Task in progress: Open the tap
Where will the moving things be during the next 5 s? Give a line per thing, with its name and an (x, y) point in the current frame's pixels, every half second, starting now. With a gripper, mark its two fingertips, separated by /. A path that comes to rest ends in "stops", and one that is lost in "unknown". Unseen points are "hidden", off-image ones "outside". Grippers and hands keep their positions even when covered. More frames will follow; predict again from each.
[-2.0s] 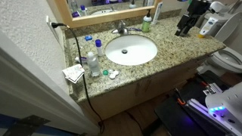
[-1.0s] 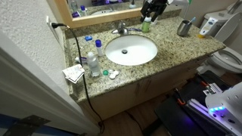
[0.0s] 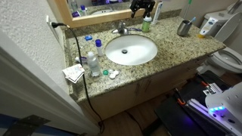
gripper: (143, 17)/(133, 17) (138, 25)/(128, 27) (133, 23)/(123, 24) (131, 22)/(121, 23) (127, 24)/(121, 24) (125, 25)/(122, 25) (125, 21)/(122, 21) (125, 11)/(121, 10) (132, 20)/(124, 17) (134, 23)/(124, 22) (132, 20)/(121, 20)

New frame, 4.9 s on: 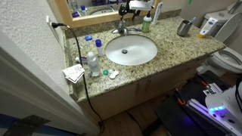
gripper: (132, 20)/(122, 20) (129, 20)/(119, 20) (127, 23)/(120, 23) (125, 23)/(121, 23) (124, 21)/(121, 21) (129, 12)/(124, 9) (133, 18)/(124, 15) (133, 20)/(122, 19) (130, 20)/(120, 21) (127, 22)/(122, 22) (126, 22)/(122, 22)

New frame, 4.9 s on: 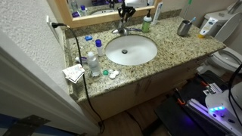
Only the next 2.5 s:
gripper: (125, 22)/(122, 22) (126, 22)/(123, 22) (126, 22)/(122, 21) (125, 20)/(122, 19) (127, 11)/(125, 9) (130, 10)/(125, 7)

